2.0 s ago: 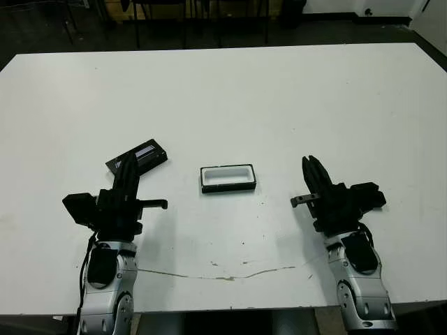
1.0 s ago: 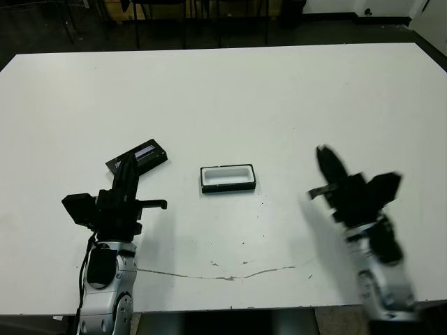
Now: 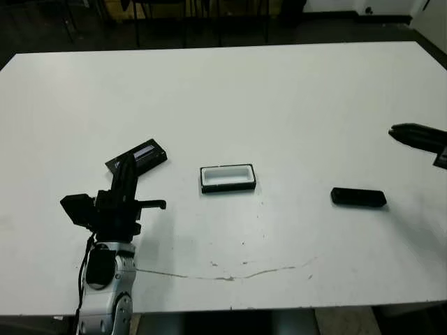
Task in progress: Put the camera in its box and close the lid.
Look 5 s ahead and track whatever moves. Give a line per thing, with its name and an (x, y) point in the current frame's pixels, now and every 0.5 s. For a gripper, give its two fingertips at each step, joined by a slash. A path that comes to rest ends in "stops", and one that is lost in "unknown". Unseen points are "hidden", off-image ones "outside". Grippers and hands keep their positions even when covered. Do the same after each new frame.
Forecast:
black camera: (358, 198) (358, 198) (358, 198) (358, 198) (358, 198) (359, 198) (359, 199) (360, 195) (356, 173) (314, 122) (252, 136)
right gripper: (388, 132)/(391, 127) (376, 170)/(382, 150) (367, 183)/(373, 159) (359, 196)/(364, 169) (351, 209)/(355, 178) (353, 208)/(356, 183) (355, 206)/(357, 187) (357, 202)/(360, 186) (353, 182)/(357, 166) (312, 132)/(316, 116) (254, 145)/(254, 126)

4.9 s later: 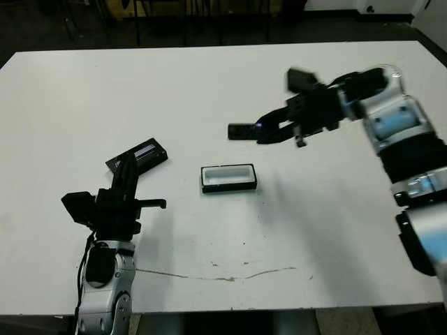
black camera: (254, 132) (243, 150) (233, 163) (230, 168) (229, 171) (227, 173) stops
left gripper: (129, 154)/(133, 153) (128, 154)/(133, 153) (128, 155)/(133, 154) (128, 156)/(133, 156) (130, 158)/(135, 157) (130, 158)/(135, 157) (130, 159)/(135, 158) (131, 159)/(136, 158) (132, 160)/(137, 158) (119, 138)/(129, 141) (103, 111)/(118, 118)
right gripper: (256, 142)/(256, 123) (246, 158)/(244, 140) (237, 170)/(233, 153) (236, 175)/(231, 157) (235, 177)/(230, 160) (232, 180)/(228, 163) (232, 181)/(227, 163) (235, 180)/(224, 150) (240, 164)/(234, 117) (267, 152)/(267, 117) (299, 142)/(306, 126)

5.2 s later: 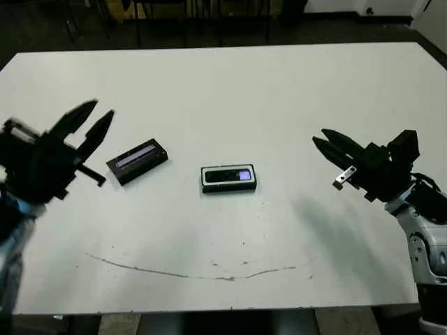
black box lid: (136, 162) (136, 162) (136, 162) (136, 162) (136, 162) (136, 162) (138, 162) (146, 157) (161, 150) (188, 158) (200, 165)
left gripper: (97, 100)/(114, 110) (124, 104)/(145, 135) (125, 124)/(149, 154) (121, 138)/(145, 170) (121, 143)/(146, 174) (121, 144)/(147, 171) (131, 151)/(150, 170) (141, 149)/(156, 167) (155, 141)/(170, 162) (182, 148)/(195, 173) (196, 155)/(205, 181)
right gripper: (312, 137)/(321, 130) (314, 138)/(320, 134) (313, 141)/(318, 137) (314, 144)/(318, 140) (311, 145)/(316, 141) (310, 146)/(315, 142) (310, 148)/(315, 143) (312, 149)/(317, 145) (312, 152)/(316, 148) (306, 158)/(311, 154) (303, 161)/(307, 157)

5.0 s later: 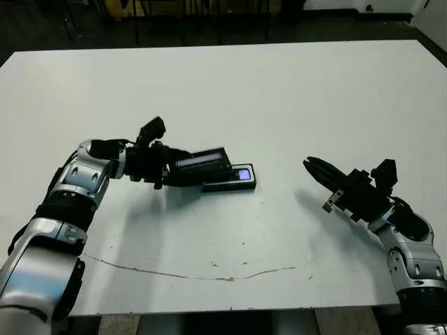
black box lid: (200, 165) (203, 168) (203, 169) (203, 170) (202, 171) (200, 173) (206, 174) (222, 174) (231, 174) (235, 175) (234, 176)
left gripper: (196, 155)/(205, 181) (199, 157)/(208, 184) (199, 158)/(208, 185) (198, 159)/(208, 186) (196, 162)/(206, 187) (195, 165)/(204, 190) (200, 165)/(210, 191) (216, 165)/(223, 193) (225, 164)/(230, 193) (229, 164)/(233, 193) (231, 163)/(235, 194)

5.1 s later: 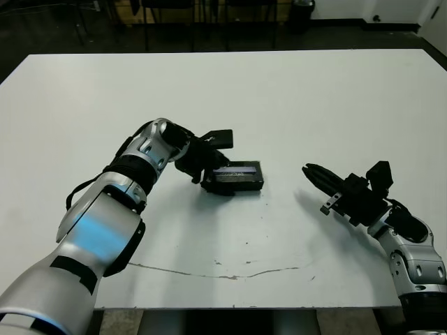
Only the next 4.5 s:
left gripper: (231, 163)/(235, 194) (238, 158)/(239, 198) (221, 163)/(221, 202) (166, 171)/(171, 212) (149, 117)/(180, 147) (221, 133)/(237, 142) (232, 143)/(242, 146) (228, 151)/(234, 151) (204, 150)/(209, 150) (151, 137)/(155, 136)

